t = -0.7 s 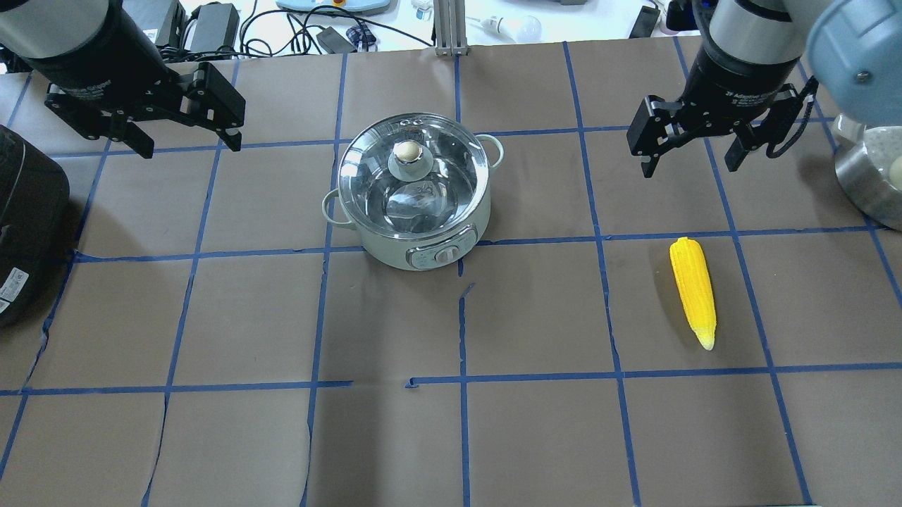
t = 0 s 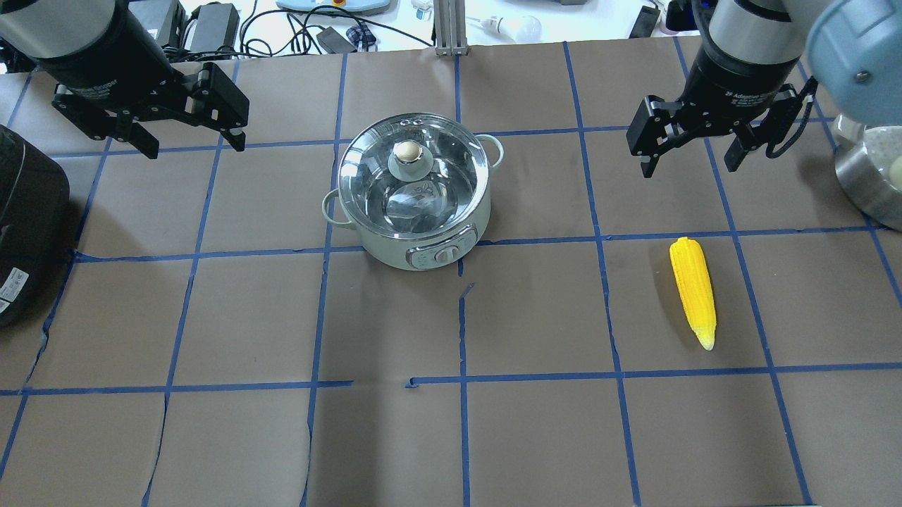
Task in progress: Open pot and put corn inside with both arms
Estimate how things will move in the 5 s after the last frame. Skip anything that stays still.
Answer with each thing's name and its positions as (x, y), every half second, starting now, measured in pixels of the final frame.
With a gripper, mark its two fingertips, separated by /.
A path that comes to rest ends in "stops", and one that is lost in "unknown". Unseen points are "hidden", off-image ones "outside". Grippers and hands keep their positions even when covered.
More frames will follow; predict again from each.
glass pot lid: (413, 175) (413, 175) (413, 175) (413, 175) (413, 175) (413, 175) (413, 175) (413, 173) (412, 172) (398, 160) (333, 124)
yellow corn cob: (693, 292) (693, 292) (693, 292) (693, 292) (693, 292) (693, 292) (693, 292) (693, 292) (693, 292) (695, 287) (696, 261)
robot's left gripper: (161, 153)/(240, 145) (162, 153)/(241, 145) (165, 154)/(244, 146) (185, 142)/(264, 133) (314, 128)/(378, 113) (380, 142)/(436, 133) (384, 149)/(437, 142) (384, 150)/(426, 146) (387, 153)/(423, 150) (393, 138)/(423, 135) (304, 98)/(336, 91)
robot's right gripper: (647, 167)/(722, 161) (646, 172)/(721, 166) (646, 172)/(721, 166) (647, 172)/(722, 166) (652, 164)/(727, 158) (674, 161)/(744, 164) (672, 205)/(732, 213) (661, 254)/(715, 260) (667, 273)/(719, 279) (666, 278)/(714, 283) (681, 248)/(706, 250)

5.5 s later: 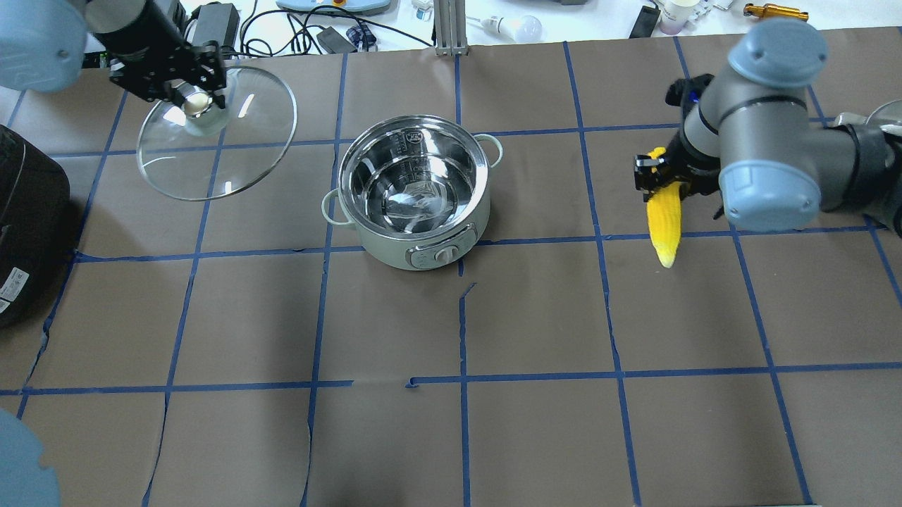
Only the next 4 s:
glass pot lid: (217, 134) (199, 183) (182, 228) (186, 232) (190, 236) stops
yellow corn cob: (662, 207) (542, 177) (431, 151) (424, 167) (417, 183) stops
robot's left gripper: (160, 125)/(190, 120) (150, 190)/(176, 188) (164, 208)/(188, 209) (169, 215)/(193, 215) (163, 215)/(196, 216) (165, 171)/(214, 171) (198, 125)/(261, 123) (206, 118)/(280, 115) (193, 132)/(272, 130)
robot's right gripper: (616, 169)/(642, 171) (483, 117)/(505, 120) (417, 133)/(438, 133) (398, 157)/(419, 155) (387, 164)/(437, 160) (432, 111)/(490, 110) (558, 106)/(624, 104) (644, 152)/(716, 144) (653, 165)/(727, 155)

